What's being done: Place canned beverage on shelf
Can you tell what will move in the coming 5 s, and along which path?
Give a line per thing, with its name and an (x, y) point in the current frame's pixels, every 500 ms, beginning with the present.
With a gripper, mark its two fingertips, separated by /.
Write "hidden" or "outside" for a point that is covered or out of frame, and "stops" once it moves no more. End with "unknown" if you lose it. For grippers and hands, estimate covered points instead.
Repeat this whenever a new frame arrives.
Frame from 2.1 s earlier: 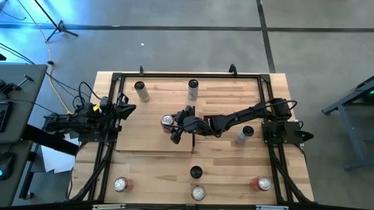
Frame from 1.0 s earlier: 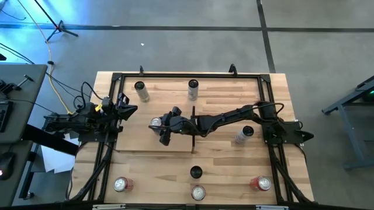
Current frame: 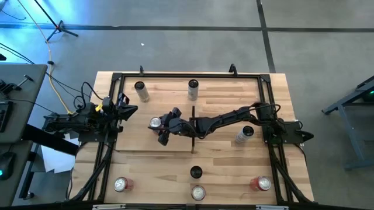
robot's right gripper: (153, 127)/(158, 118) (151, 129)/(159, 116) (162, 129)/(171, 116) (189, 122)/(202, 113) (217, 126)/(232, 128) (230, 136)/(245, 140) (242, 131)/(257, 136) (231, 109)/(245, 113) (201, 92)/(215, 91) (186, 86)/(199, 85) (188, 84)/(200, 82)

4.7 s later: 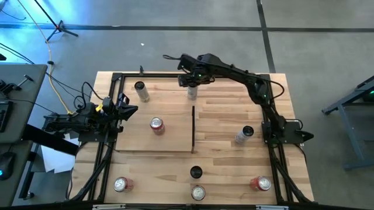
silver can with black top: (193, 90) (193, 90) (193, 90) (193, 90) (193, 90) (191, 91) (191, 92) (190, 92) (188, 90) (183, 99) (180, 113)
robot's right gripper: (186, 85)/(199, 83) (188, 84)/(201, 82) (188, 86)/(200, 83) (186, 86)/(198, 82) (188, 87)/(200, 83) (186, 86)/(195, 83) (186, 88)/(194, 85) (186, 88)/(194, 86) (184, 86)/(192, 84) (180, 97)/(188, 93) (176, 114)/(183, 107)

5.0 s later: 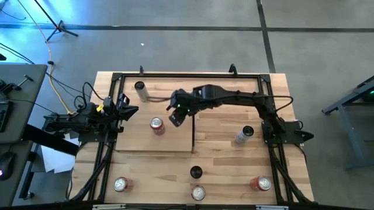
robot's right gripper: (176, 115)/(183, 108) (178, 119)/(185, 112) (177, 118)/(184, 111) (177, 119)/(186, 110) (176, 119)/(187, 108) (178, 120)/(190, 109) (193, 127)/(207, 117) (200, 127)/(216, 120) (228, 128)/(245, 132) (239, 131)/(255, 138) (240, 127)/(255, 134)

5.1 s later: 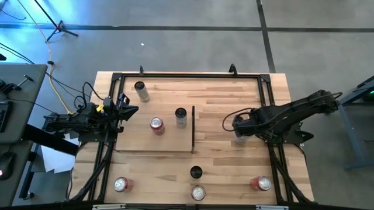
silver can with black top: (244, 135) (241, 134) (234, 131) (217, 129) (200, 126) (186, 126) (183, 132) (181, 135) stops
robot's right gripper: (239, 128)/(254, 134) (239, 129)/(248, 133) (233, 126)/(242, 129) (220, 115)/(229, 115) (204, 113)/(213, 110) (189, 128)/(198, 121) (180, 132)/(189, 125) (176, 130)/(185, 123) (173, 131)/(182, 124) (173, 132)/(182, 125) (176, 131)/(185, 124)

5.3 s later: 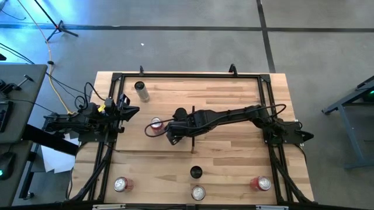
robot's right gripper: (176, 131)/(185, 125) (176, 131)/(186, 125) (176, 133)/(188, 125) (174, 134)/(188, 125) (180, 134)/(195, 125) (200, 140)/(214, 129) (219, 130)/(233, 126) (216, 128)/(227, 119) (211, 127)/(221, 114) (207, 126)/(215, 112) (207, 126)/(215, 111)

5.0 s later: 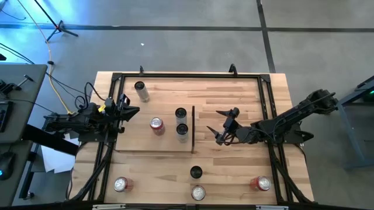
robot's left gripper: (139, 109)/(139, 109) (138, 107)/(138, 107) (138, 105)/(138, 105) (139, 104)/(139, 104) (141, 113)/(141, 113) (150, 117)/(150, 117) (148, 108)/(148, 108) (153, 117)/(153, 117) (155, 125)/(155, 126) (153, 125)/(153, 127) (144, 123)/(144, 124)

